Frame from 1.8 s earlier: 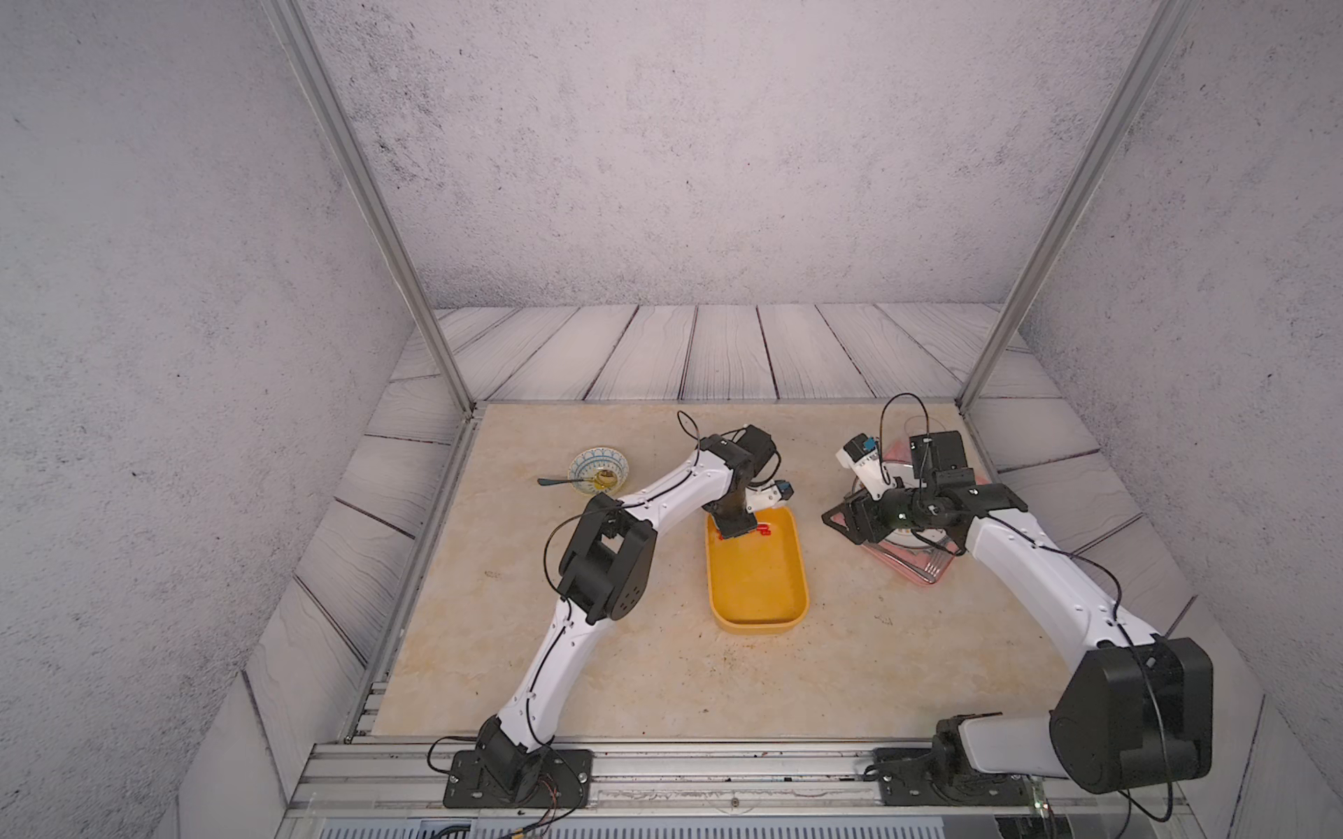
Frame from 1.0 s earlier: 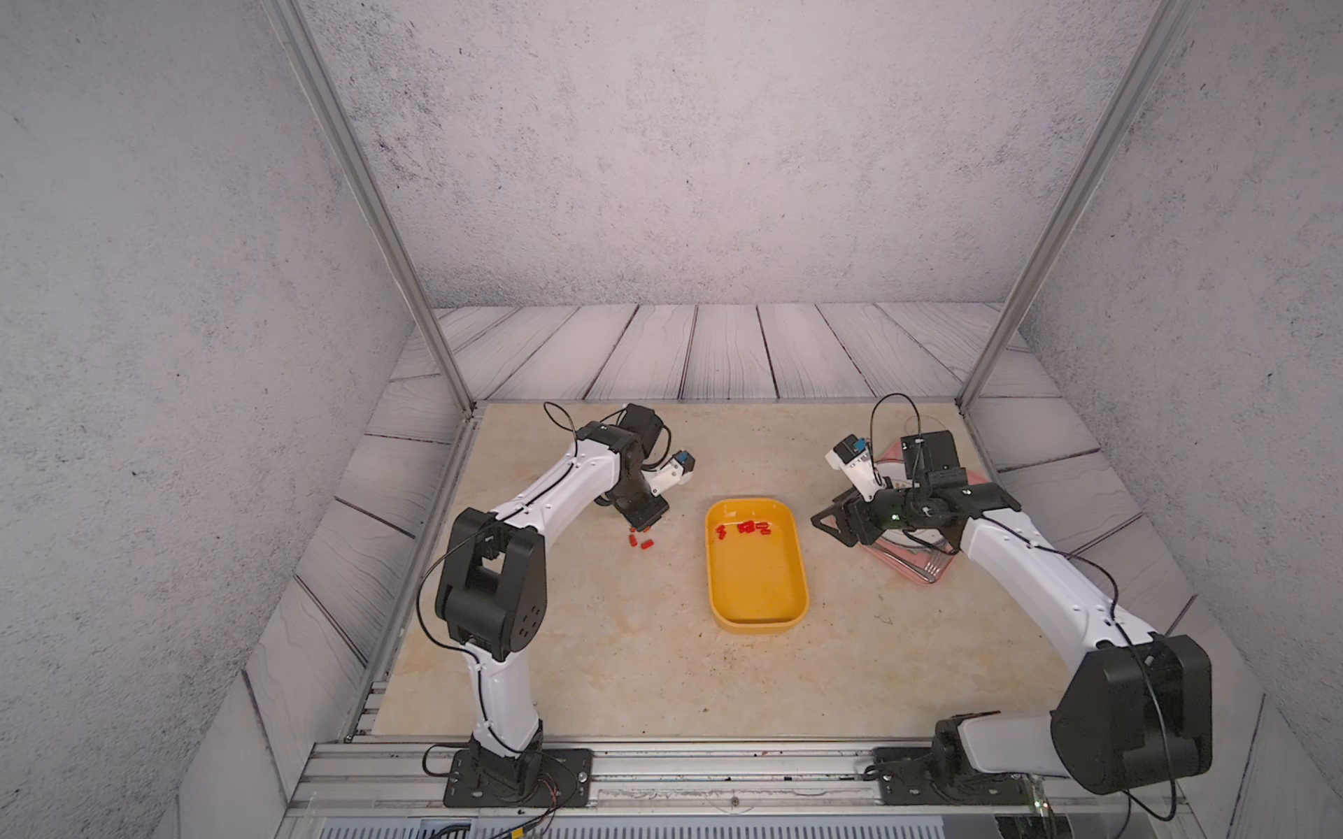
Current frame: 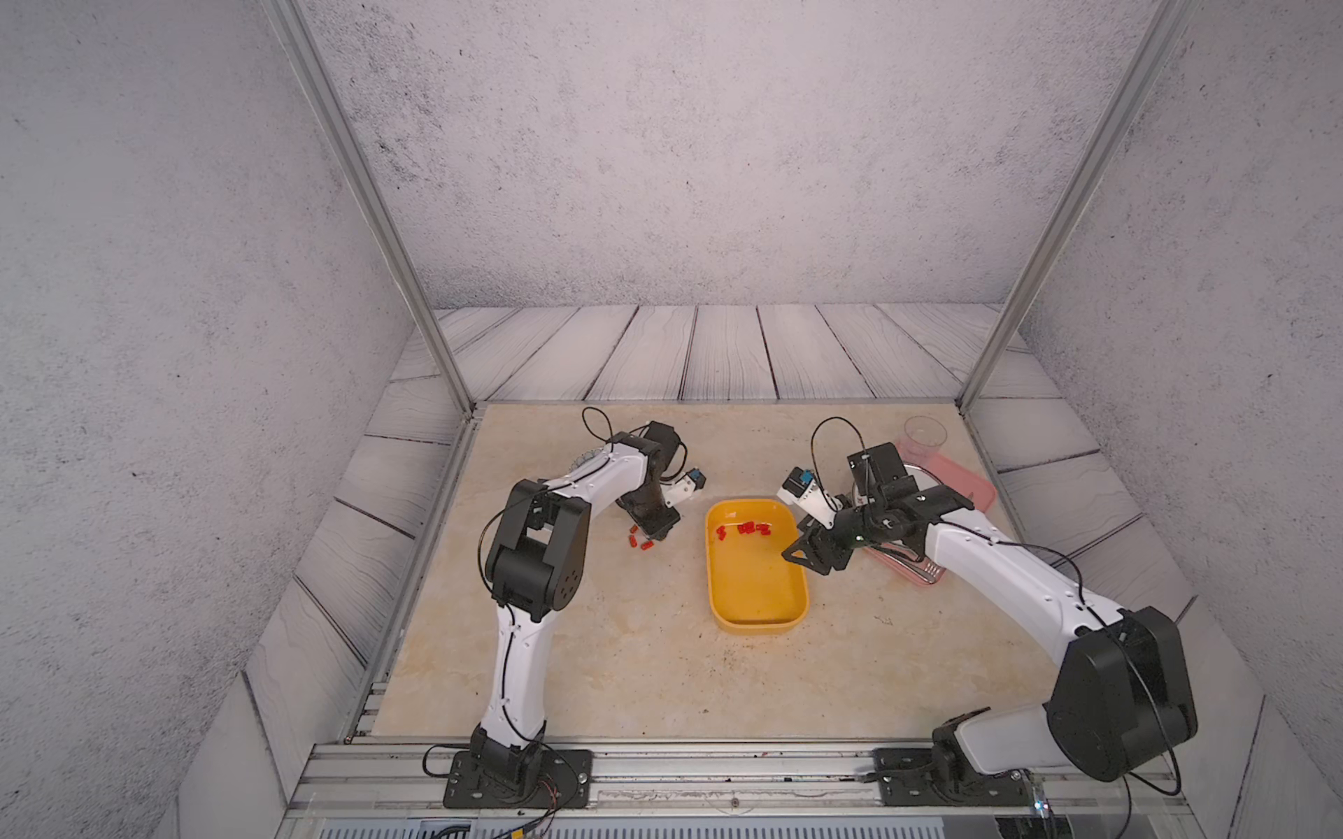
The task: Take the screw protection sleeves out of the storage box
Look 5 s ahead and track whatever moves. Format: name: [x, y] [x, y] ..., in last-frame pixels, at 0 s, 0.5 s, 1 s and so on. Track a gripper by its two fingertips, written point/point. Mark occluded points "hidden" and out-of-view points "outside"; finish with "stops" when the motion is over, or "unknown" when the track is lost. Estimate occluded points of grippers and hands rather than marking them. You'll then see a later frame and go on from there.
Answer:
robot's left gripper: [654, 527]/[662, 537] [700, 512]/[708, 524] [730, 531]/[736, 544] [737, 525]/[744, 539] [739, 524]/[745, 538] [742, 525]/[747, 539] [744, 535]/[745, 539] [744, 536]/[744, 538] [726, 536]/[729, 544] stops
robot's right gripper: [785, 556]/[800, 529] [799, 545]/[818, 522] [824, 524]/[847, 506] stops

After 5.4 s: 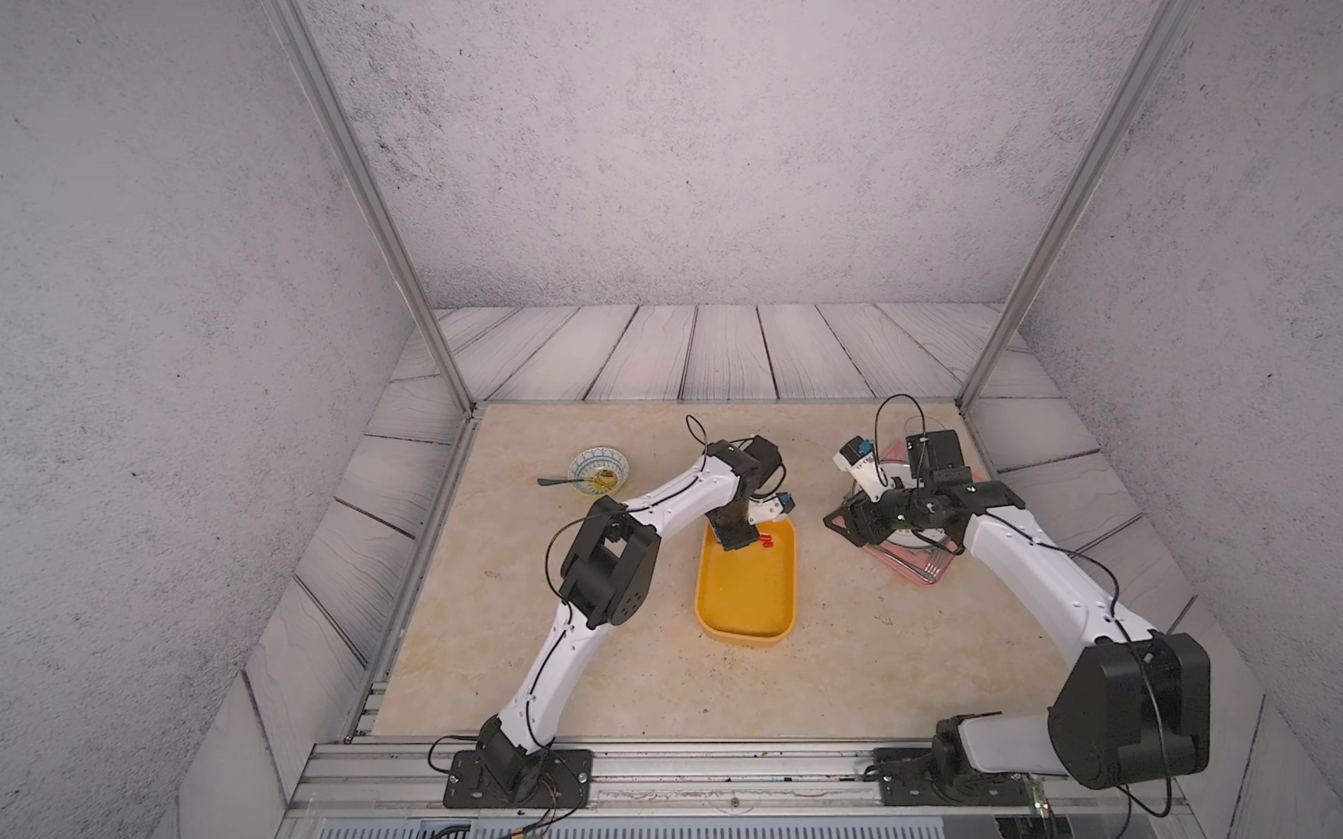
robot's left gripper: [731, 541]/[731, 542] [723, 536]/[726, 544] [722, 541]/[725, 550] [724, 545]/[724, 546] [730, 544]/[730, 545] [723, 528]/[726, 535] [719, 535]/[723, 544] [720, 540]/[720, 541] [721, 542]/[721, 544] [725, 534]/[725, 535] [653, 531]/[654, 532]

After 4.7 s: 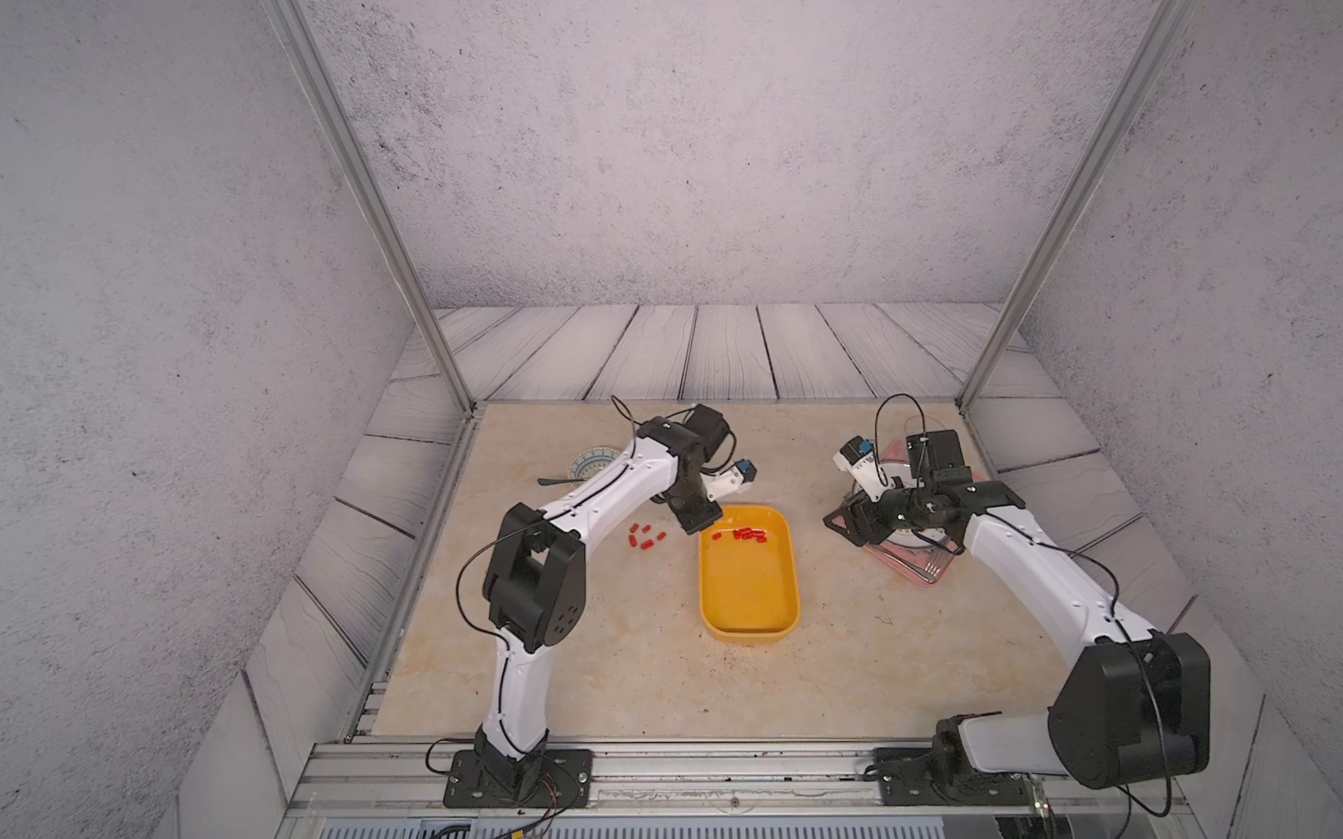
robot's left gripper: [700, 524]/[700, 525] [656, 544]/[657, 545] [655, 543]/[661, 551] [670, 540]/[677, 550] [695, 580]/[701, 592] [707, 580]/[714, 593] [653, 529]/[665, 541] stops
robot's right gripper: [826, 521]/[850, 504] [824, 520]/[847, 502] [824, 520]/[847, 503] [816, 522]/[838, 504] [816, 526]/[838, 507] [795, 555]/[811, 529] [776, 556]/[782, 529] [771, 550]/[772, 530] [771, 550]/[772, 533] stops

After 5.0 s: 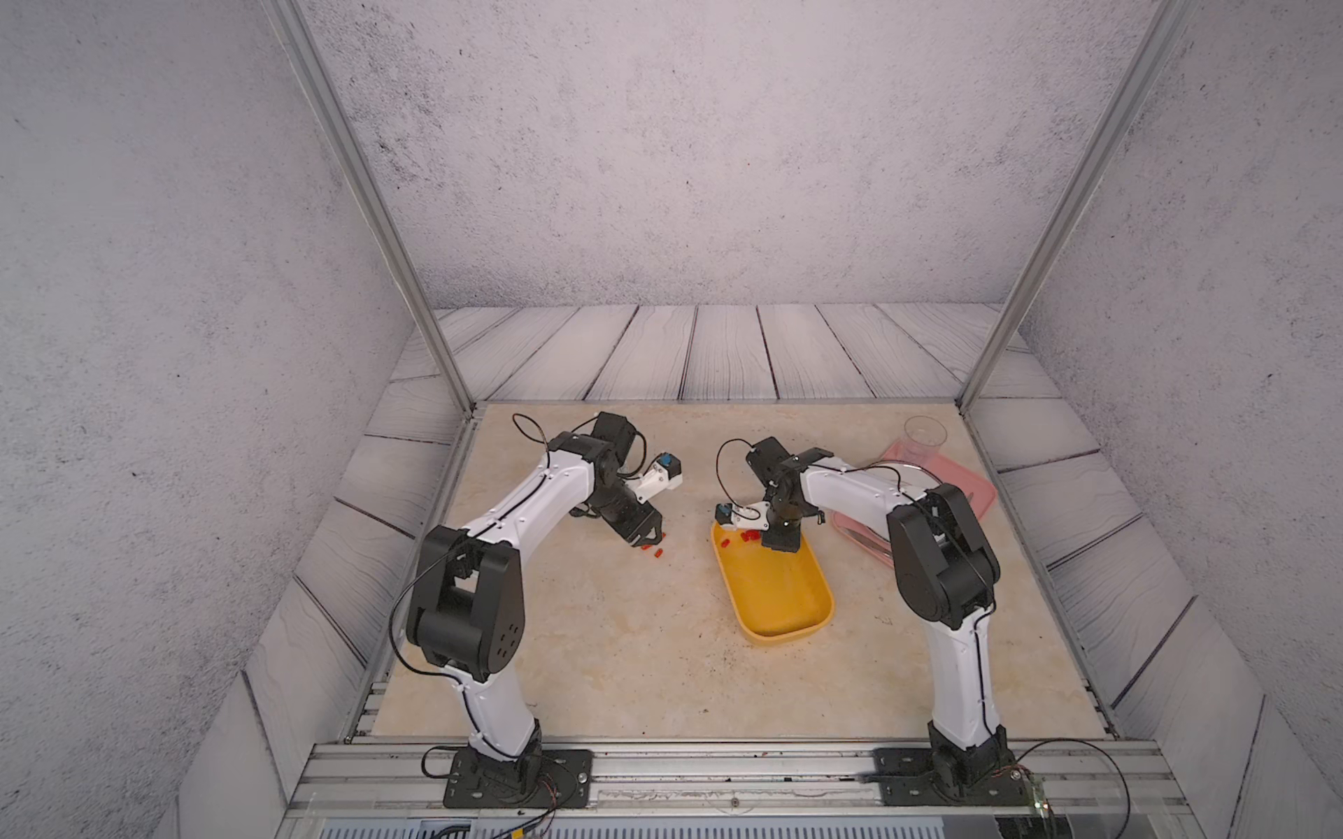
robot's left gripper: [644, 528]/[658, 541] [643, 527]/[657, 540] [613, 511]/[633, 526] [595, 513]/[622, 536] [583, 510]/[613, 538] [588, 506]/[617, 536] [618, 511]/[640, 539] [634, 519]/[654, 548] stops
robot's right gripper: [770, 544]/[770, 542] [767, 548]/[767, 547] [719, 531]/[720, 530] [674, 539]/[674, 538] [664, 537]/[668, 532] [672, 540]/[679, 530] [747, 552]/[753, 536] [742, 552]/[751, 543] [741, 547]/[748, 541] stops

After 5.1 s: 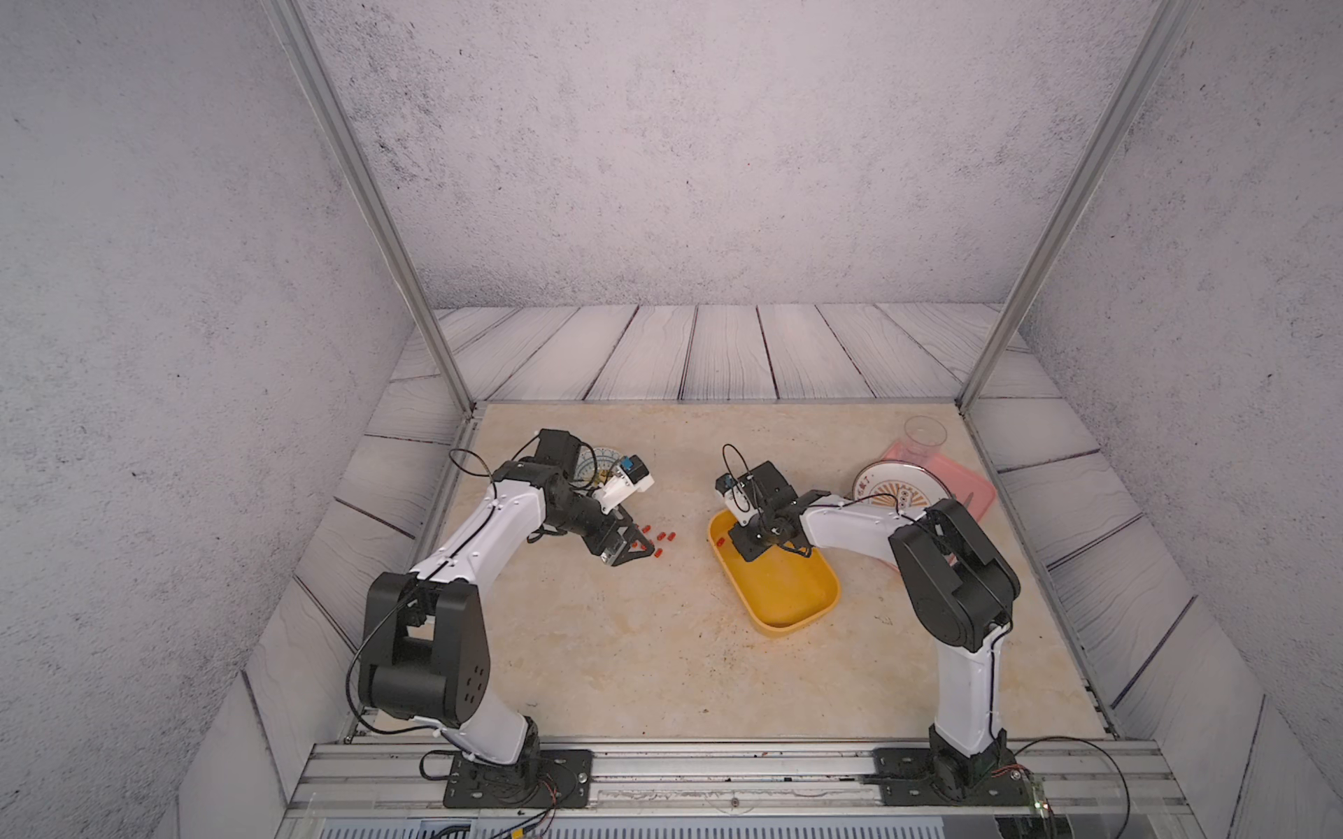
robot's left gripper: [631, 522]/[652, 551] [631, 522]/[652, 551] [631, 523]/[652, 551] [631, 524]/[652, 552] [631, 524]/[651, 553] [631, 524]/[652, 553] [618, 516]/[641, 544] [609, 522]/[626, 552] [596, 517]/[616, 548] [595, 517]/[616, 548] [612, 519]/[629, 548]
robot's right gripper: [739, 537]/[741, 536] [742, 543]/[743, 542] [736, 538]/[743, 533] [733, 533]/[740, 528] [733, 530]/[738, 527] [738, 532]/[740, 531] [728, 527]/[729, 526] [679, 536]/[680, 535] [667, 534]/[670, 531] [667, 537]/[674, 530] [704, 517]/[712, 507]

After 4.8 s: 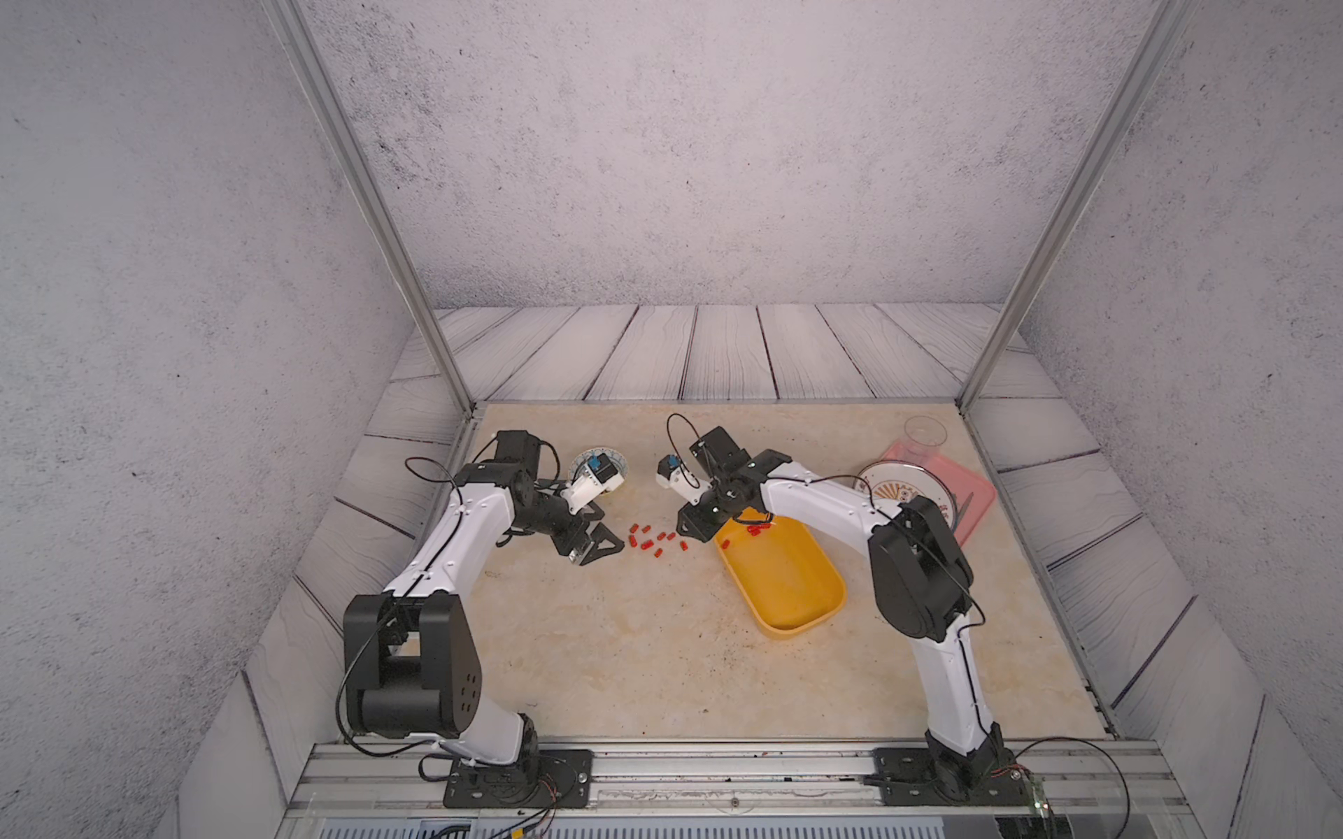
robot's left gripper: [602, 516]/[621, 547] [629, 521]/[645, 551] [634, 522]/[651, 554] [633, 524]/[651, 555] stops
robot's right gripper: [679, 531]/[687, 523] [749, 546]/[756, 533] [756, 549]/[761, 535] [752, 540]/[755, 528] [753, 537]/[755, 531] [749, 538]/[750, 537] [753, 535]/[757, 526] [754, 539]/[757, 529] [756, 538]/[758, 532] [752, 537]/[752, 536] [739, 529]/[740, 528]

